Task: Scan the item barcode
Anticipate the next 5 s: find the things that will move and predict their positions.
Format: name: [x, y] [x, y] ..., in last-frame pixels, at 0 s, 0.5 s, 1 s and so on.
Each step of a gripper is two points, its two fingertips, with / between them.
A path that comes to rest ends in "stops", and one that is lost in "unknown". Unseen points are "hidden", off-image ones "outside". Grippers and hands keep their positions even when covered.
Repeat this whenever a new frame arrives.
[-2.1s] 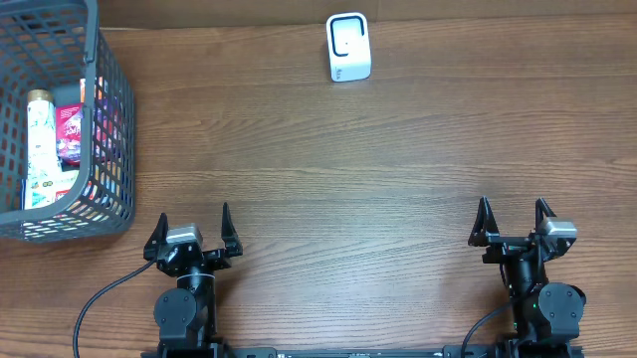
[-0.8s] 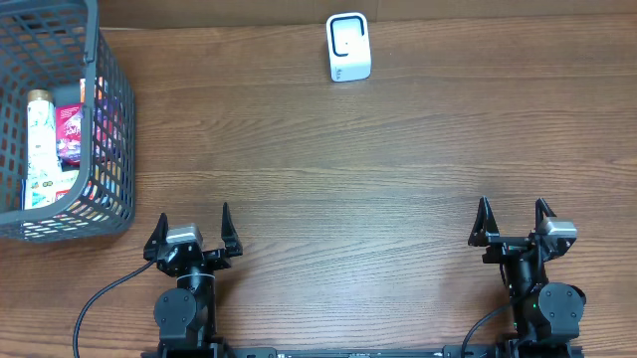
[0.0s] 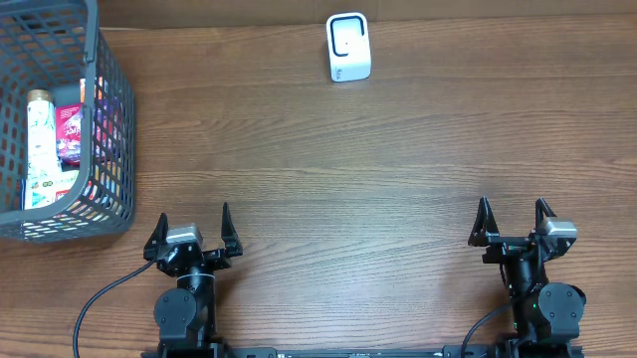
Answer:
robot's left gripper: [168, 215]/[221, 206] [169, 214]/[222, 206] [179, 212]/[232, 208] [177, 213]/[232, 210] [152, 169]/[214, 163] [142, 135]/[206, 127] outside/[25, 83] outside outside outside/[26, 105] [40, 154]/[71, 117]

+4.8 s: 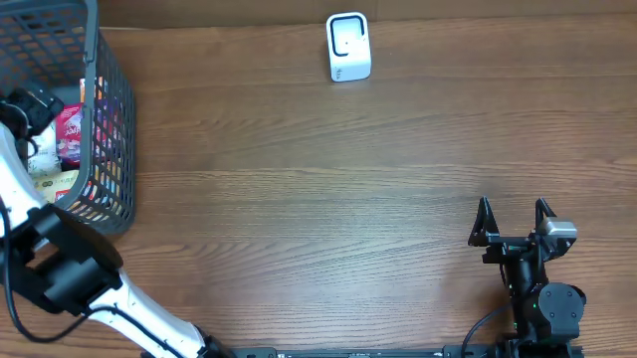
red and purple packet: [82, 133] [82, 133] [83, 135] [52, 101] [157, 132] [262, 163] [367, 194] [357, 195] stops
robot's left gripper: [22, 145]/[55, 106] [60, 161]/[87, 127] [78, 144]/[78, 143] [43, 120]/[43, 120] [42, 39]/[42, 39] [258, 110]/[258, 110] [341, 185]/[349, 188] [269, 77]/[328, 85] outside outside/[37, 107] [10, 150]/[53, 125]
robot's right gripper: [483, 199]/[536, 200] [483, 199]/[536, 200] [483, 199]/[536, 200] [483, 199]/[536, 200] [483, 199]/[536, 200] [483, 199]/[536, 200] [483, 199]/[536, 200] [481, 199]/[534, 200] [473, 202]/[516, 211] [469, 205]/[510, 215] [469, 204]/[510, 215]

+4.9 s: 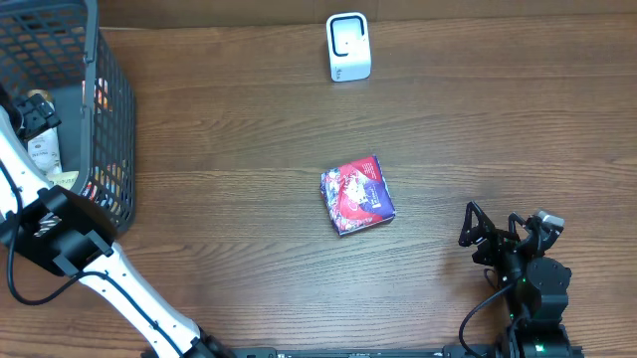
white tube with gold cap: [43, 137] [43, 137] [44, 136] [44, 136] [42, 135] [44, 132] [54, 79] [130, 57] [229, 51] [308, 85] [338, 152]
yellow snack bag: [70, 194] [70, 194] [70, 194] [70, 194] [70, 194] [70, 192] [73, 183] stops
robot's left gripper: [8, 150]/[50, 124] [27, 156]/[68, 138] [36, 150]/[57, 142] [38, 151]/[57, 144] [41, 153]/[50, 149] [44, 148]/[45, 148] [57, 85]/[58, 85] [14, 0]/[14, 0] [181, 24]/[181, 24] [316, 95]/[317, 95] [330, 155]/[331, 156]

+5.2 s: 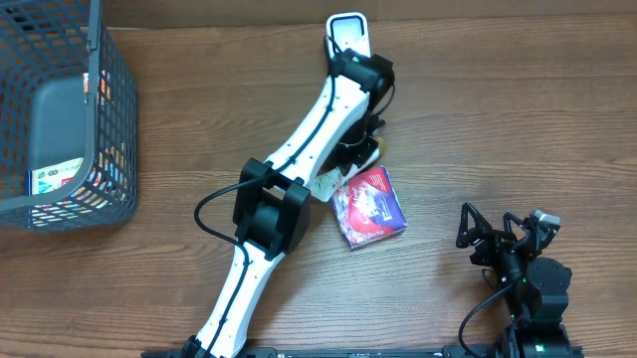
red and purple packet: [369, 206] [376, 217] stops
yellow snack bag: [76, 180] [76, 180] [76, 180] [76, 180] [76, 180] [76, 180] [76, 180] [76, 180] [74, 180] [68, 176] [14, 85]
robot's left gripper: [342, 172]/[344, 172] [342, 127]/[384, 160] outside [25, 17]/outside outside outside/[12, 85] [28, 154]/[65, 117] [56, 196]/[73, 151] [81, 212]/[89, 171] [83, 186]/[83, 186] outside

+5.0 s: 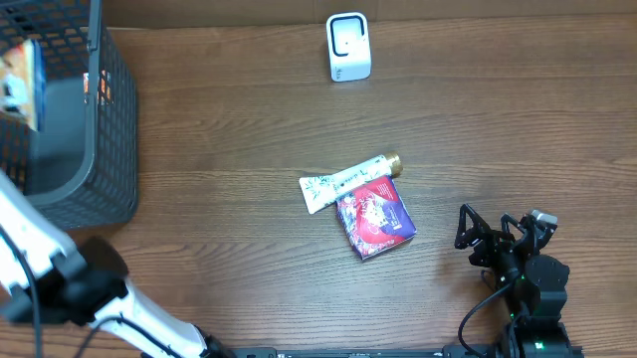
yellow snack bag: [14, 85] [122, 121] [229, 158] [311, 191] [289, 211] [285, 215] stops
robot's left gripper: outside [157, 70]/[158, 70] [273, 121]/[273, 121] [300, 183]/[317, 190] [179, 24]/[253, 24] outside [1, 90]/[53, 67] [45, 92]/[90, 77] [66, 96]/[108, 82] [73, 93]/[111, 81] [72, 98]/[114, 83]

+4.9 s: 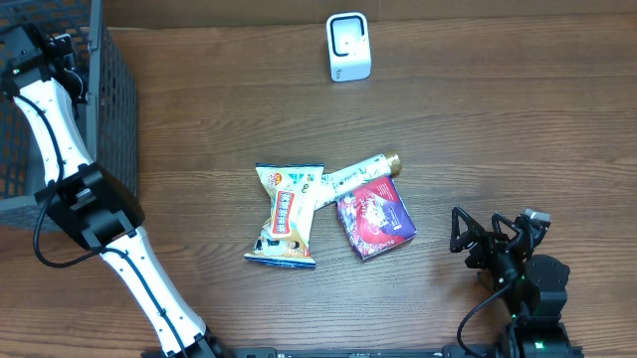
small orange packet: hidden hidden [102, 77] [98, 78] [96, 80] [91, 85] [87, 90] stops
robot's left gripper: [72, 98]/[114, 83] [76, 103]/[117, 88] [78, 111]/[110, 99] [93, 105]/[94, 105] [82, 115]/[111, 101] [71, 120]/[105, 93] [55, 105]/[85, 74] [62, 114]/[91, 83] outside/[26, 25] outside outside

